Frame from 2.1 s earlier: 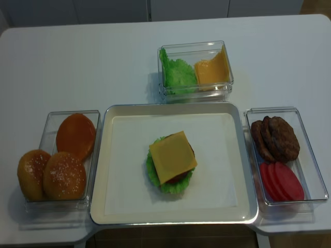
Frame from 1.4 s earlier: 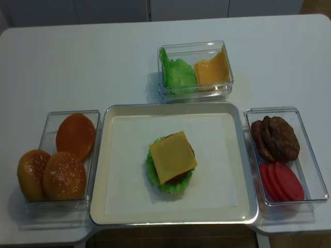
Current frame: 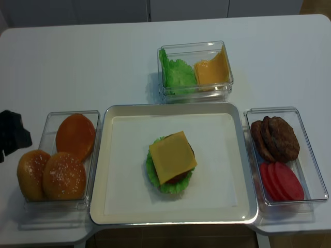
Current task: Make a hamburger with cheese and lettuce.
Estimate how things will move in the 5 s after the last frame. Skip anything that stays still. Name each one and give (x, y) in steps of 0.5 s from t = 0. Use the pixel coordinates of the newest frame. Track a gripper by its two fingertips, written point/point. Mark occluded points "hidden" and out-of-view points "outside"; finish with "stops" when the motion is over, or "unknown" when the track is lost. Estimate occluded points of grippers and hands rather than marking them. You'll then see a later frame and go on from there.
sesame top bun: (35, 175) (35, 176) (35, 175) (35, 176) (35, 175) (35, 175) (35, 174) (36, 169) (27, 139) (32, 94) (83, 85)
black robot gripper: (31, 139)/(3, 157) (27, 147)/(1, 161) (35, 152)/(10, 164) (40, 162)/(16, 173) (42, 167)/(20, 177) (41, 166)/(21, 176) (41, 164)/(23, 174) (41, 160)/(22, 168) (31, 132)/(12, 141) (34, 87)/(16, 98) (83, 77)/(66, 89)

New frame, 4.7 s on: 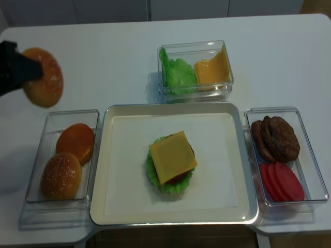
sesame top bun: (42, 78) (113, 91) (144, 108) (164, 131) (169, 136) (173, 136) (173, 139) (173, 141) (173, 143) (173, 145) (172, 147)
black robot gripper: (42, 70)/(25, 83) (114, 83)/(96, 94) (144, 98)/(128, 109) (164, 120)/(148, 132) (168, 125)/(153, 138) (172, 124)/(157, 138) (172, 127)/(157, 141) (172, 130)/(158, 143) (173, 131)/(158, 145) (172, 133)/(158, 147) (173, 133)/(157, 149)

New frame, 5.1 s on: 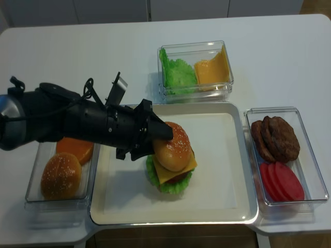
sesame top bun: (172, 147) (171, 147) (170, 149) (170, 152) (171, 154) (169, 155) stops
black robot gripper: (173, 133)/(156, 149) (174, 132)/(156, 152) (175, 135)/(155, 155) (175, 139)/(154, 160) (176, 145)/(155, 164) (175, 146)/(153, 165) (175, 147)/(152, 166) (171, 151)/(149, 168) stops

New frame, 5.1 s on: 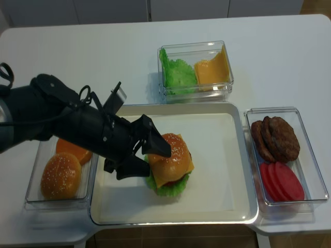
black robot gripper: (171, 151)/(149, 170) (163, 150)/(139, 165) (128, 145)/(117, 144) (89, 156)/(74, 163) (49, 167)/(31, 182) (26, 207)/(12, 230) outside outside outside outside outside

